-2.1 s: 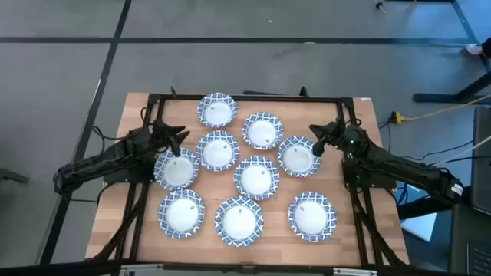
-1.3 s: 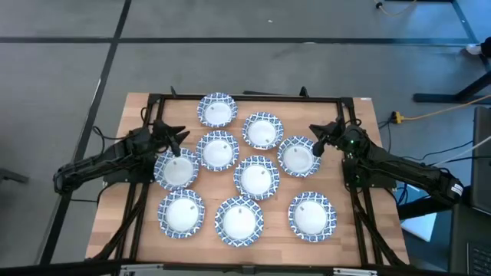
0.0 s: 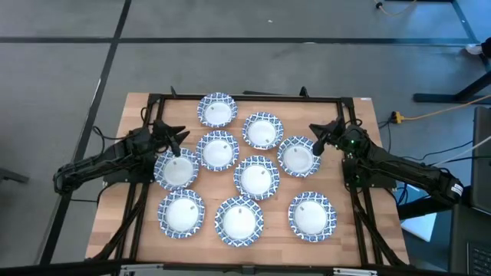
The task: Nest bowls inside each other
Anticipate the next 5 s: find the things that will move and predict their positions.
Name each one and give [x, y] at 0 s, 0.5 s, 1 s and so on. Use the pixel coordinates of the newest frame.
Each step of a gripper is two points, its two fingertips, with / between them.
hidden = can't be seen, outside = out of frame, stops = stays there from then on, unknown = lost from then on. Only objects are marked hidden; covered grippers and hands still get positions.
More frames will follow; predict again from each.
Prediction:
blue-patterned paper bowl: [262, 131] [262, 131] [262, 131] [262, 131] [262, 131] [262, 131] [261, 134] [259, 138] [257, 143] [259, 163] [257, 178]
blue-patterned paper bowl: [256, 178] [256, 178] [256, 178] [256, 178] [256, 178] [256, 178] [256, 178] [256, 178] [256, 178] [257, 184] [258, 188]
blue-patterned paper bowl: [239, 222] [239, 222] [239, 222] [239, 222] [239, 222] [239, 222] [239, 222] [239, 222] [239, 222] [238, 227] [236, 232]
robot's right gripper: [309, 126]/[310, 125] [309, 126]/[311, 124] [307, 125]/[313, 119] [297, 132]/[301, 121] [273, 140]/[275, 128] [269, 154]/[268, 142] [268, 152]/[268, 148] [264, 140]/[264, 140] [263, 155]/[263, 154] [267, 177]/[267, 177] [264, 193]/[264, 192]

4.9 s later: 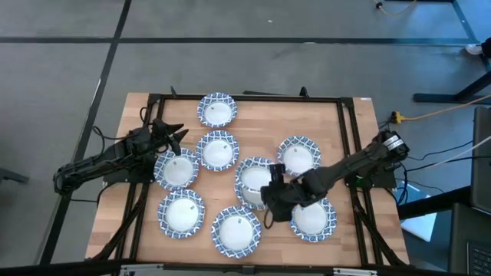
blue-patterned paper bowl: [236, 232] [236, 232] [236, 232] [236, 232] [236, 232] [236, 232] [236, 233] [231, 228] [232, 214] [241, 204] [245, 193]
robot's right gripper: [266, 192]/[265, 191] [265, 197]/[265, 196] [265, 202]/[265, 198] [263, 207]/[263, 197] [246, 219]/[244, 208] [239, 214]/[238, 206] [240, 215]/[239, 207] [234, 208]/[234, 207] [234, 195]/[234, 194] [241, 184]/[241, 184] [244, 172]/[244, 171]

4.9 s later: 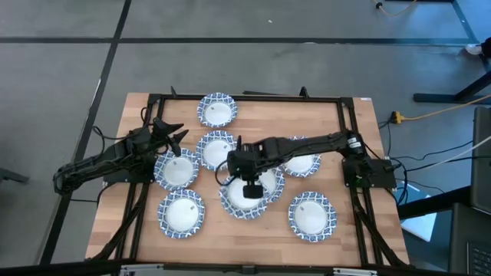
blue-patterned paper bowl: [245, 195] [249, 181] [257, 178] [258, 178] [259, 179] [260, 179] [260, 179] [260, 179] [260, 179] [260, 179] [258, 182]
robot's right gripper: [244, 176]/[244, 176] [252, 160]/[252, 160] [267, 161]/[268, 161] [269, 162]/[270, 161] [273, 158]/[276, 152] [292, 172]/[294, 166] [298, 178]/[301, 172] [291, 180]/[295, 170] [290, 177]/[293, 168] [296, 180]/[300, 172] [298, 174]/[298, 174]

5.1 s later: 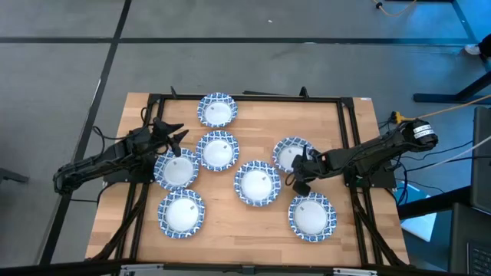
blue-patterned paper bowl: [257, 184] [257, 184] [257, 184] [254, 186] [245, 199] [239, 202] [231, 212] [226, 220] [226, 220] [229, 216] [238, 203]
blue-patterned paper bowl: [257, 184] [257, 184] [257, 184] [254, 186] [245, 199] [239, 202] [231, 212] [226, 220] [226, 220] [229, 216] [238, 203]
blue-patterned paper bowl: [257, 183] [257, 183] [257, 183] [254, 186] [245, 198] [239, 202] [231, 211] [226, 219] [226, 220] [229, 215] [238, 203]
blue-patterned paper bowl: [294, 156] [285, 147] [261, 163] [261, 173] [262, 175] [256, 179] [252, 186] [247, 182] [233, 190] [228, 206] [237, 200]
robot's right gripper: [297, 174]/[298, 173] [286, 164]/[286, 164] [268, 180]/[268, 180] [267, 193]/[267, 193] [264, 199]/[265, 195] [258, 202]/[259, 198] [259, 201]/[259, 200] [259, 194]/[259, 194] [242, 209]/[242, 209] [239, 222]/[239, 222] [247, 213]/[247, 213]

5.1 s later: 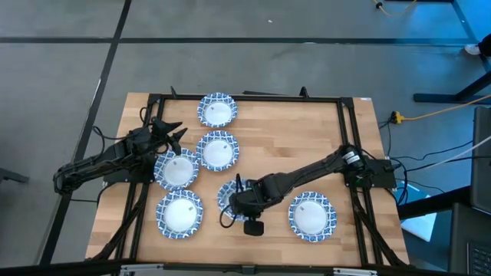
blue-patterned paper bowl: [239, 201] [255, 182] [259, 176] [258, 178] stops
blue-patterned paper bowl: [239, 201] [255, 182] [259, 177] [258, 179] stops
blue-patterned paper bowl: [239, 200] [255, 182] [259, 176] [258, 178] stops
blue-patterned paper bowl: [239, 199] [254, 181] [259, 175] [258, 178] stops
robot's right gripper: [247, 213]/[247, 213] [257, 197]/[257, 197] [261, 195]/[262, 193] [259, 201]/[260, 193] [254, 197]/[255, 187] [269, 199]/[271, 188] [289, 183]/[294, 172] [308, 192]/[312, 183] [314, 197]/[317, 188] [317, 199]/[320, 189] [317, 202]/[321, 193]

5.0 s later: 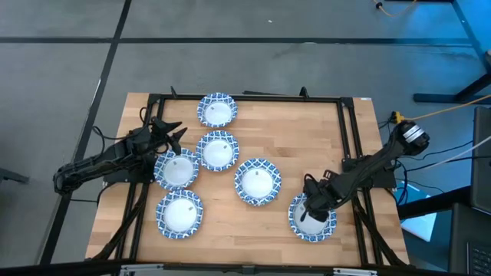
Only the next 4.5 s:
blue-patterned paper bowl: [312, 217] [312, 217] [306, 214] [285, 201] [264, 186] [258, 185] stops
robot's left gripper: [182, 123]/[187, 128] [182, 123]/[187, 128] [182, 123]/[187, 128] [182, 123]/[187, 128] [182, 123]/[187, 128] [182, 123]/[187, 128] [182, 123]/[187, 128] [190, 131]/[192, 138] [193, 138]/[194, 146] [205, 156]/[205, 164]
robot's right gripper: [317, 202]/[321, 193] [318, 199]/[319, 197] [315, 197]/[315, 196] [299, 182]/[299, 182] [279, 166]/[279, 166] [271, 170]/[271, 169] [268, 172]/[271, 165] [262, 166]/[265, 159] [262, 162]/[265, 154] [261, 159]/[265, 152]

